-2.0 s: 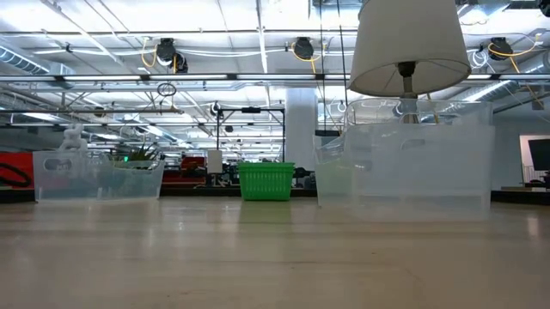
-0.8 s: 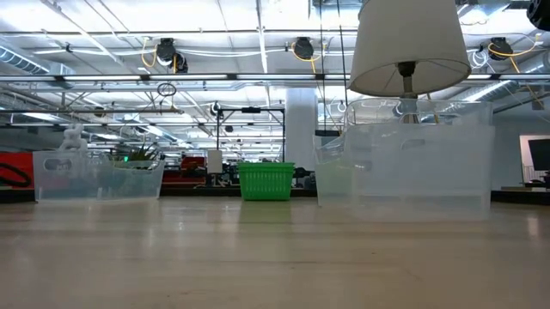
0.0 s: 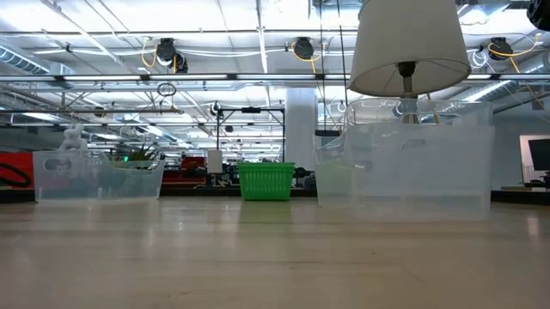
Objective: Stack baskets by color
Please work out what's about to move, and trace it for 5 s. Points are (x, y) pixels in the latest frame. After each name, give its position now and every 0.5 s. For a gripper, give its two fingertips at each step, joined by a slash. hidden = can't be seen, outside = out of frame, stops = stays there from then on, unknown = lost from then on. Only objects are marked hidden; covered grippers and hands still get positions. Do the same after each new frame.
clear plastic basket: (99, 177) (99, 177) (99, 177) (99, 177) (99, 177) (99, 177) (98, 177) (134, 163) (181, 103) (227, 42) (272, 45)
robot's left gripper: outside outside outside (166, 56)/(167, 61) (104, 131)/(109, 140) (101, 144)/(105, 154) (104, 163)/(103, 168) (99, 157)/(99, 157) (111, 94)/(111, 94) (131, 40)/(130, 40) (203, 84)/(202, 85)

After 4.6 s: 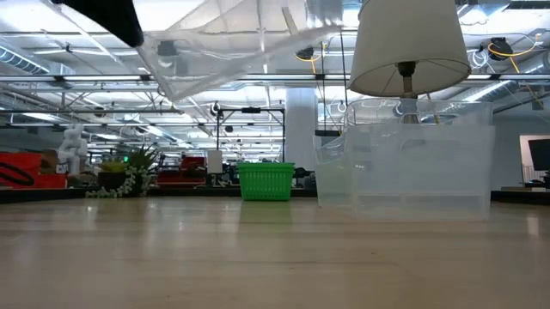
clear plastic basket: (236, 30) (281, 48) (325, 67) (335, 41) (346, 15) (354, 0) (360, 0) (357, 0) (346, 4) (342, 6) (337, 5)
robot's left gripper: (140, 44)/(139, 44) (211, 92)/(211, 92) (222, 93)/(221, 93) (245, 38)/(244, 39) outside outside outside outside outside outside outside/(334, 2)
robot's right gripper: outside outside (341, 20)/(342, 30) (340, 25)/(342, 29) (346, 22)/(347, 22) outside outside outside (367, 6)/(368, 6) outside outside

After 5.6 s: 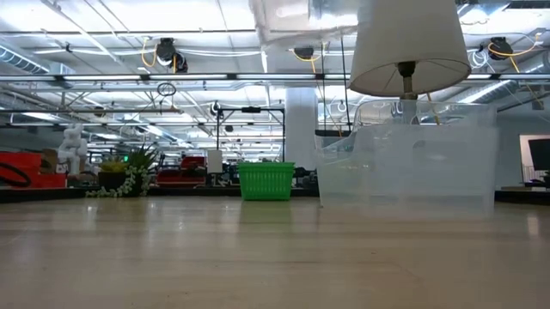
clear plastic basket: (331, 4) (316, 14) (302, 24) (303, 28) (309, 31) (321, 36) (334, 37) (340, 36) (345, 42) (350, 46) (352, 41)
robot's left gripper: outside (266, 0)/outside outside outside outside outside outside outside (285, 1)/(268, 10) (294, 40)/(281, 48) (280, 49)/(279, 49)
robot's right gripper: outside outside outside outside (365, 12)/(348, 4) (374, 26)/(363, 21) (385, 36)/(385, 36) (390, 37)/(390, 37) (403, 40)/(403, 40) (396, 41)/(396, 40) (390, 22)/(369, 16)

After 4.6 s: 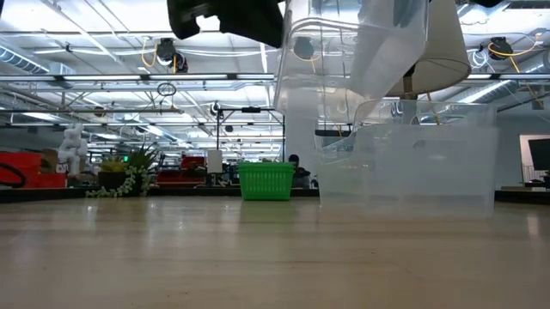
clear plastic basket: (351, 47) (352, 40) (347, 34) (363, 27) (382, 46) (390, 56) (397, 69) (398, 93) (394, 101) (394, 119) (394, 136)
clear plastic basket: (407, 154) (407, 154) (407, 154) (407, 154) (407, 154) (407, 154) (407, 154) (405, 154) (400, 154) stops
clear plastic basket: (408, 172) (408, 172) (408, 172) (408, 172) (408, 172) (408, 172) (408, 172) (407, 172) (400, 172) stops
robot's left gripper: (290, 41)/(282, 45) (282, 48)/(281, 48) (294, 41)/(294, 41) (311, 36)/(311, 36) (329, 82)/(328, 82) (333, 74)/(332, 74) (331, 76)/(331, 77) (332, 104)/(331, 105) (329, 112)/(328, 113) (325, 115)/(324, 115) (338, 104)/(326, 114)
robot's right gripper: (395, 40)/(392, 38) (394, 15)/(368, 11) (428, 4)/(411, 6) (445, 11)/(437, 14) outside outside stops

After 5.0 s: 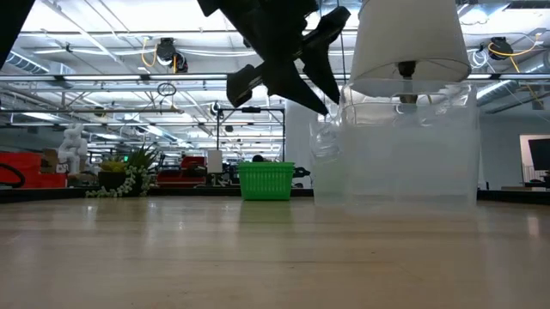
robot's left gripper: (338, 104)/(326, 114) (330, 80)/(322, 87) (262, 117)/(262, 117) (242, 91)/(242, 91) (233, 81)/(233, 81) (211, 27)/(211, 26) (185, 75)/(185, 75) (179, 97)/(179, 97) (171, 100)/(171, 100) stops
robot's right gripper: outside (432, 21)/(429, 21) (441, 91)/(440, 92) (461, 137)/(461, 137) (463, 122)/(463, 122) (425, 62)/(425, 62) (409, 85)/(409, 85) (412, 93)/(412, 93) (414, 92)/(414, 92) (415, 100)/(415, 100) (417, 96)/(417, 96)

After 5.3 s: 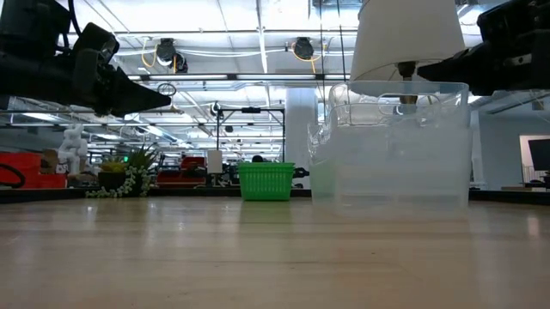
robot's left gripper: (171, 100)/(171, 100) (171, 100)/(171, 100) (171, 100)/(171, 100) (171, 99)/(171, 99) (167, 81)/(167, 81) (153, 72)/(152, 72) (131, 47)/(130, 47) (127, 65)/(127, 64) (128, 70)/(127, 70) (128, 66)/(127, 66) (128, 66)/(127, 65)

